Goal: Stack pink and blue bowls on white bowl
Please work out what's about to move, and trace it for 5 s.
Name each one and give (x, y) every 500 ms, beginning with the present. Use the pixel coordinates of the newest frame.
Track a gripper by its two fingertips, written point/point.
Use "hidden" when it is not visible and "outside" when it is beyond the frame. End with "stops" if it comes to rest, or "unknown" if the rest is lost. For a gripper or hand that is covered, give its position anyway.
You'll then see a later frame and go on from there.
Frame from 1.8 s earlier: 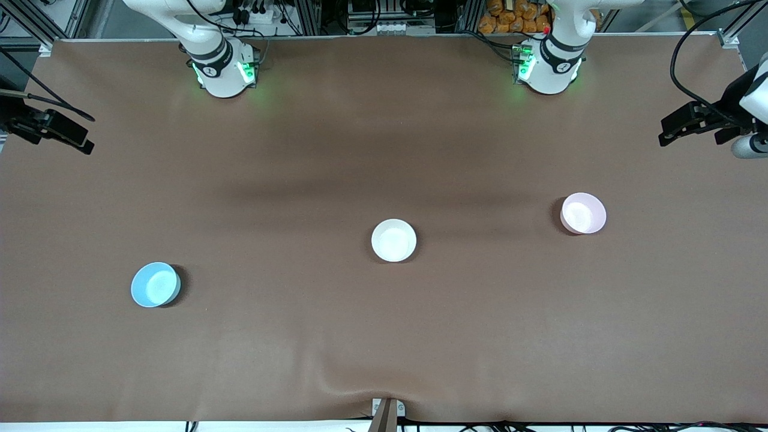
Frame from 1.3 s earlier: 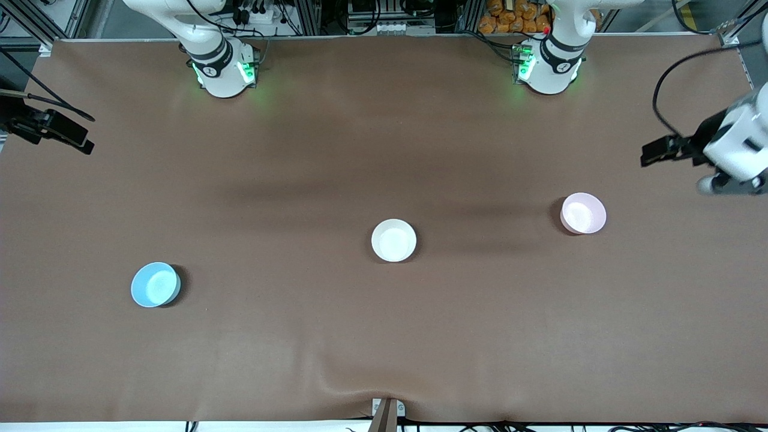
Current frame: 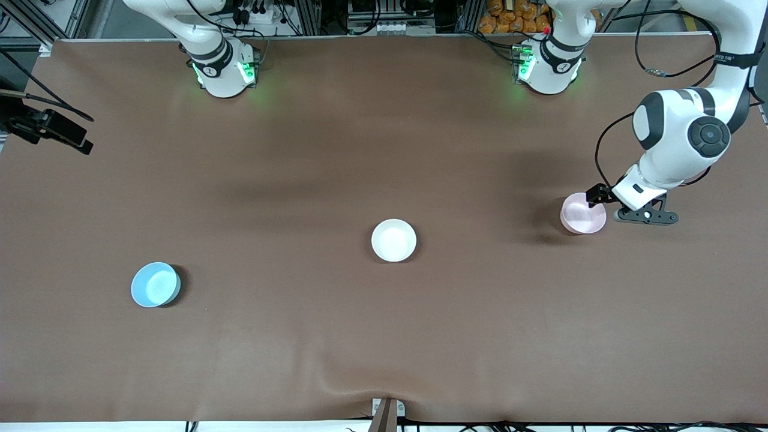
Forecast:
pink bowl: (583, 214) (583, 214) (583, 214) (583, 214) (555, 216) (503, 220) (450, 224) (396, 221) (394, 233) (393, 238) (392, 240)
robot's left gripper: (592, 206)/(627, 208) (600, 213)/(626, 215) (595, 215)/(615, 217) (603, 218)/(604, 218) (592, 221)/(593, 221) (552, 232)/(553, 232) (470, 222)/(470, 221) (414, 217)/(415, 217) (414, 230)/(415, 230) (414, 235)/(414, 234) (413, 237)/(413, 237)

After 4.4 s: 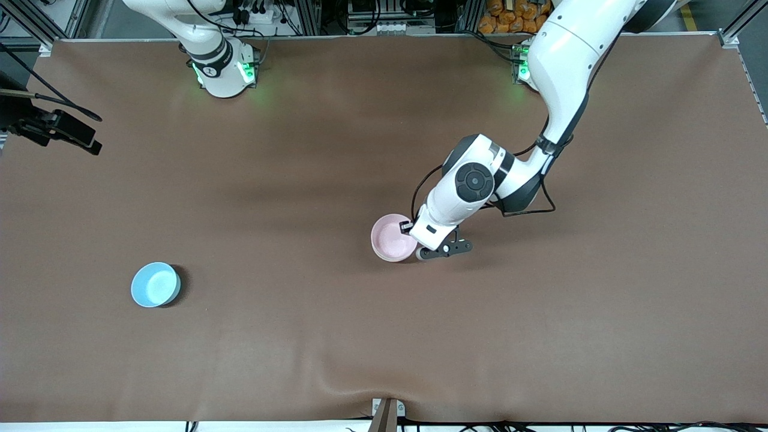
robot's left gripper: (414, 234)/(415, 234) (413, 237)/(414, 237) (412, 237)/(413, 237) (409, 238)/(415, 237) (402, 240)/(431, 235) (439, 236)/(475, 228) (494, 231)/(533, 223) (546, 211)/(589, 205) (604, 167)/(653, 161) (635, 138)/(687, 135) (664, 137)/(717, 136)
robot's right gripper: (50, 142)/(97, 150) (50, 142)/(97, 150) (50, 142)/(97, 150) (51, 142)/(97, 150) (52, 144)/(98, 152) (49, 157)/(96, 167) (39, 160)/(85, 171) (82, 211)/(124, 220) (80, 237)/(120, 243) (94, 275)/(129, 280) (114, 278)/(145, 282)

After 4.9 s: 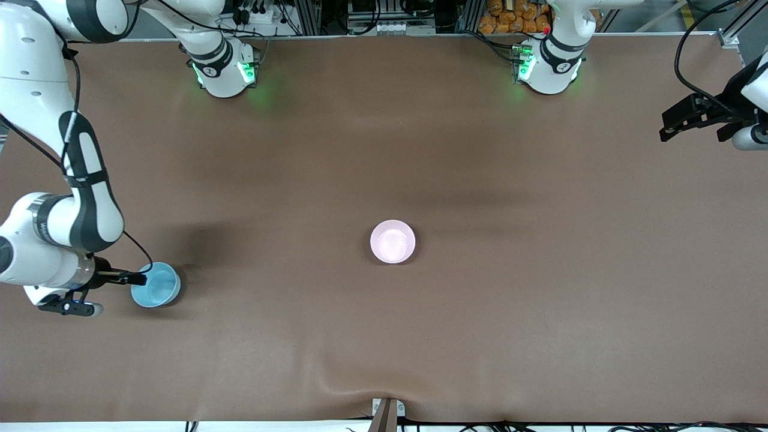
blue bowl: (156, 284) (156, 284) (154, 284) (171, 285) (245, 274) (327, 244) (376, 227) (387, 228) (391, 233) (392, 236) (392, 239)
robot's right gripper: (110, 276)/(142, 281) (129, 276)/(149, 279) (136, 281)/(138, 281) (149, 284)/(150, 284) (223, 272)/(224, 272) (311, 236)/(312, 236) (366, 214)/(367, 214) (370, 226)/(371, 226) (375, 224)/(376, 225) (363, 224)/(382, 236) (267, 237)/(297, 254)

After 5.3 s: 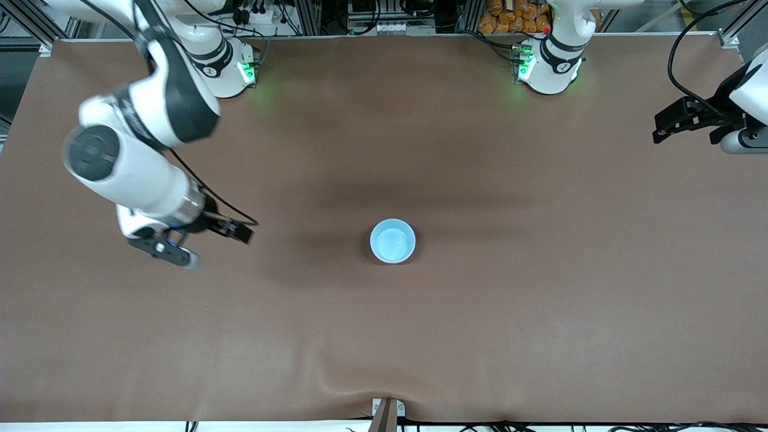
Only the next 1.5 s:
robot's right gripper: (212, 225)/(247, 239) (145, 202)/(187, 208) (58, 163)/(106, 165) (46, 147)/(97, 149)

